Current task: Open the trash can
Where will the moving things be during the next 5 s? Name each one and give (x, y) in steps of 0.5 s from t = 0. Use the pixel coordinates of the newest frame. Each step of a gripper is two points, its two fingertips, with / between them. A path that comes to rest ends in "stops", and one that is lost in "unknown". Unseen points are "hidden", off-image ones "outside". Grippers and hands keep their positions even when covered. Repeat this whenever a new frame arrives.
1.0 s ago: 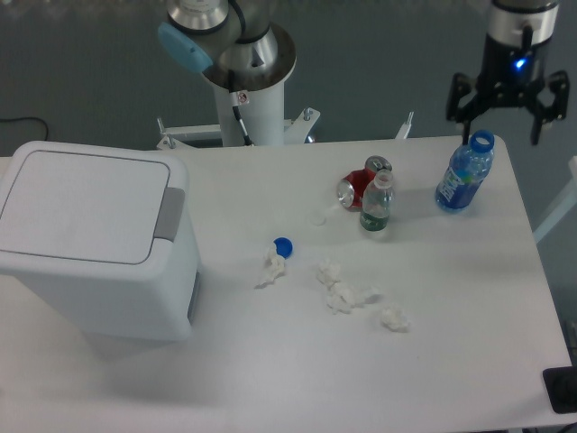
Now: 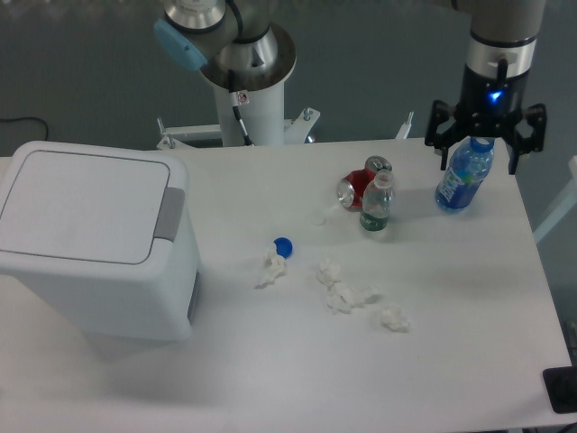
gripper: (517, 158)/(451, 157) (493, 170)/(429, 167) (453, 189)/(390, 190) (419, 190)/(355, 193) (377, 199)/(313, 203) (310, 214)/(309, 214) (279, 219)/(278, 219) (257, 216)/(255, 215) (233, 202)/(231, 202) (212, 209)/(209, 209) (197, 224)/(194, 223)

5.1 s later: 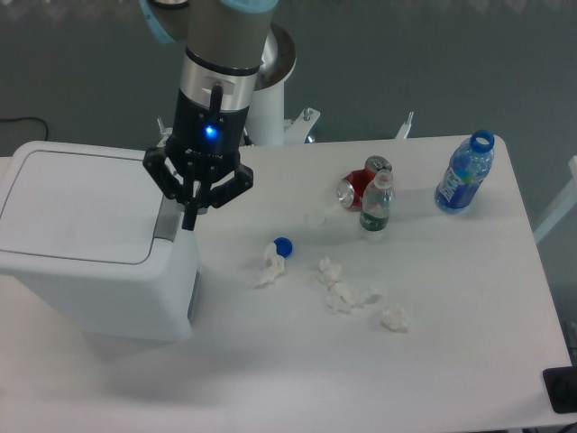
white trash can lid: (84, 206) (84, 206) (84, 206) (84, 206) (84, 206) (84, 206) (84, 206) (84, 206) (84, 206) (51, 184) (13, 164)
gripper: (192, 224)/(189, 224) (190, 223)/(187, 223) (185, 223)/(182, 222) (185, 223)/(182, 223) (187, 224)/(181, 223) (186, 225)/(181, 224) (187, 223)/(181, 222) (187, 223)/(182, 222) (188, 225)/(183, 225) (189, 226)/(184, 225) (208, 211)/(180, 206)

